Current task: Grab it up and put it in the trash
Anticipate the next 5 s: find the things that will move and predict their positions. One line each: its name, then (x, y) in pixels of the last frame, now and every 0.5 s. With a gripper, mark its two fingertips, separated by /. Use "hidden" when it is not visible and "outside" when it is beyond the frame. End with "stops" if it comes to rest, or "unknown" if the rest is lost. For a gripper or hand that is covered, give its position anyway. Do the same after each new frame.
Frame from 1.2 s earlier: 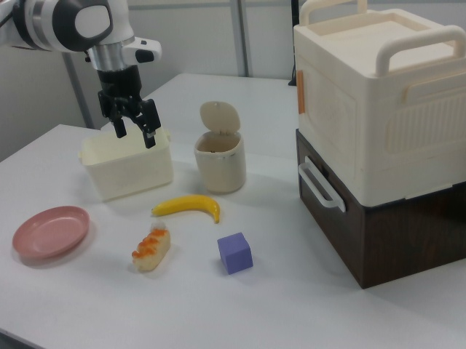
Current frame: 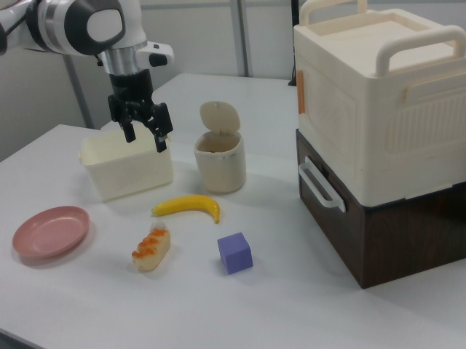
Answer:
small white crumpled paper ball: (158, 227) (158, 227) (158, 227) (158, 227) (158, 227) (168, 197) (179, 166) (193, 149) (208, 135) hidden hidden
gripper: (162, 150)/(134, 141) (164, 163)/(134, 155) (167, 190)/(139, 184) (171, 216)/(144, 209) (168, 232)/(142, 227) (161, 224)/(152, 223) (184, 174)/(175, 172) (207, 142)/(198, 140) (216, 133)/(207, 131) (223, 134)/(208, 130) (224, 132)/(206, 126)

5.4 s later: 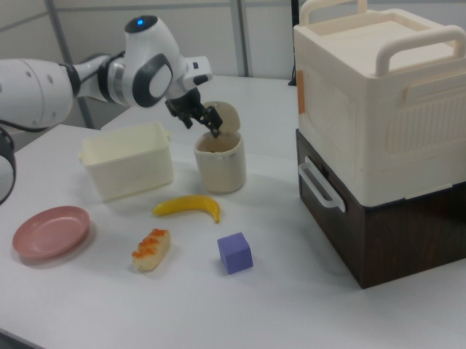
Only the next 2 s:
gripper: (217, 135)/(193, 127) (192, 138)/(166, 130) (176, 146)/(149, 139) (171, 153)/(143, 147) (160, 160)/(132, 154)

